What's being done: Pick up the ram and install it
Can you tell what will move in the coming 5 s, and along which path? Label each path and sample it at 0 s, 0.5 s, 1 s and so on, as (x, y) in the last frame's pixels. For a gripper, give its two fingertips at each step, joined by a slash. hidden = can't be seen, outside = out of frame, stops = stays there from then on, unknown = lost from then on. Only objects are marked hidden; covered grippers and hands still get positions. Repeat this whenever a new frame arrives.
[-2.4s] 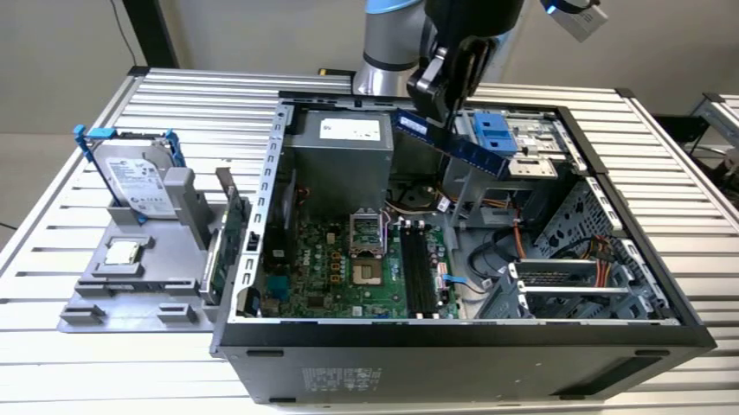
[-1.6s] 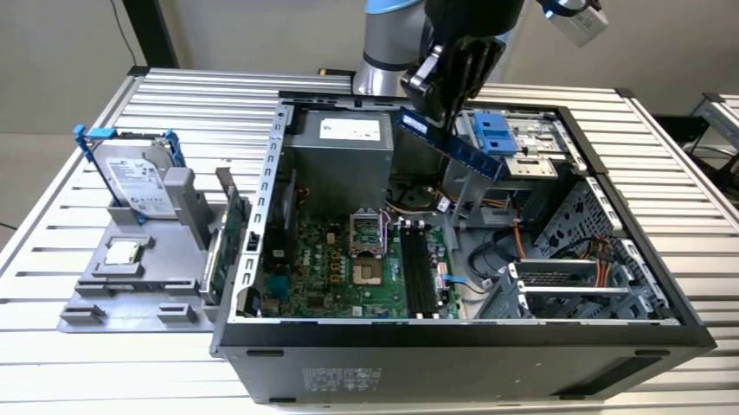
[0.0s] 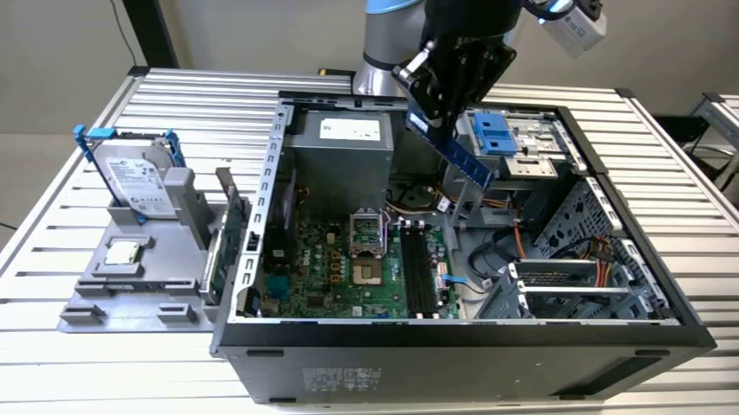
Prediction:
blue RAM stick: (449, 149) (448, 150) (448, 151) (447, 151) (447, 151) (447, 152) (447, 153) (446, 153) (445, 156) (444, 159) (443, 163)

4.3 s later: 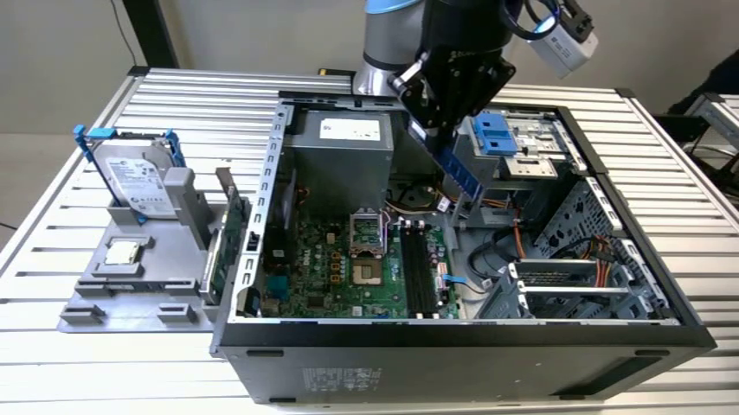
blue RAM stick: (445, 158) (443, 161) (442, 165) (441, 168) (438, 172) (435, 176) (438, 178) (442, 179) stops
gripper: (435, 148)/(435, 148) (435, 151)/(435, 151) (434, 153)/(434, 153) (433, 157)/(433, 157) (432, 161)/(432, 161) (428, 165)/(428, 165) (430, 165)/(430, 165) (435, 165)/(435, 165) stops

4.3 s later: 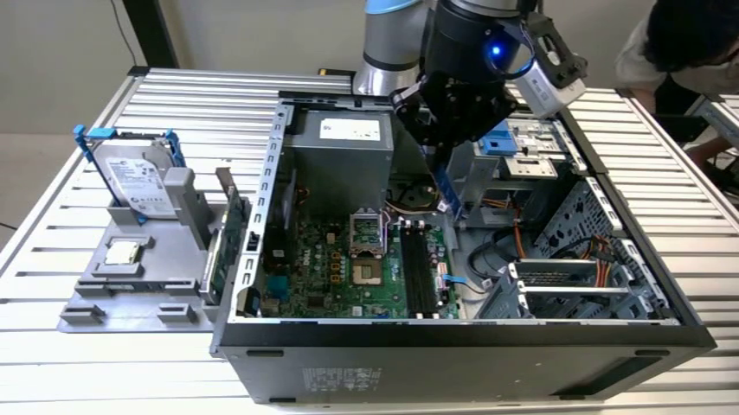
blue RAM stick: (440, 179) (443, 180) (446, 182) (449, 184) (451, 186) (451, 191) (451, 196) (451, 202) (450, 209) (447, 218) (444, 225)
gripper: (435, 166)/(435, 166) (436, 167)/(436, 167) (442, 169)/(442, 169) (446, 170)/(446, 170) (446, 172)/(446, 172) (448, 175)/(448, 175) (449, 182)/(449, 182) (448, 188)/(448, 188) (447, 193)/(447, 193) (444, 199)/(444, 199) (441, 204)/(441, 204)

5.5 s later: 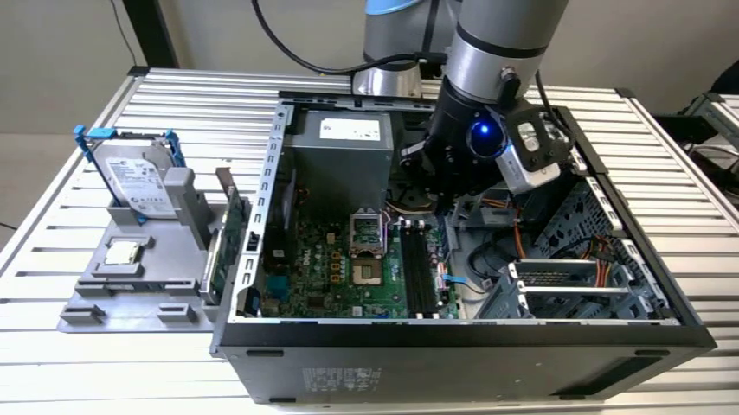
blue RAM stick: (442, 231) (441, 236) (439, 242) (438, 248) (437, 254) (436, 258) (435, 261) (435, 264) stops
gripper: (440, 209)/(440, 209) (438, 214)/(438, 214) (439, 230)/(439, 230) (438, 235)/(438, 235) (436, 238)/(436, 238) (435, 240)/(435, 240) (433, 243)/(433, 243) (434, 247)/(434, 247) stops

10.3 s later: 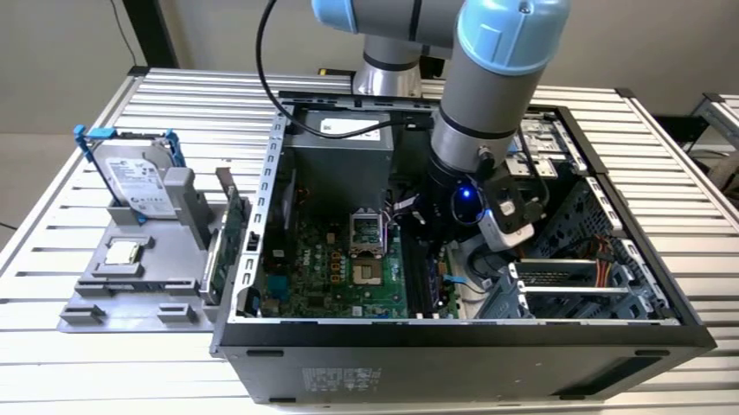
gripper: (430, 254)/(430, 254) (430, 254)/(430, 254) (430, 255)/(430, 255) (429, 259)/(429, 259) (429, 259)/(429, 259) (461, 255)/(400, 254) (464, 247)/(402, 246) (469, 237)/(404, 235) (440, 241)/(430, 240) stops

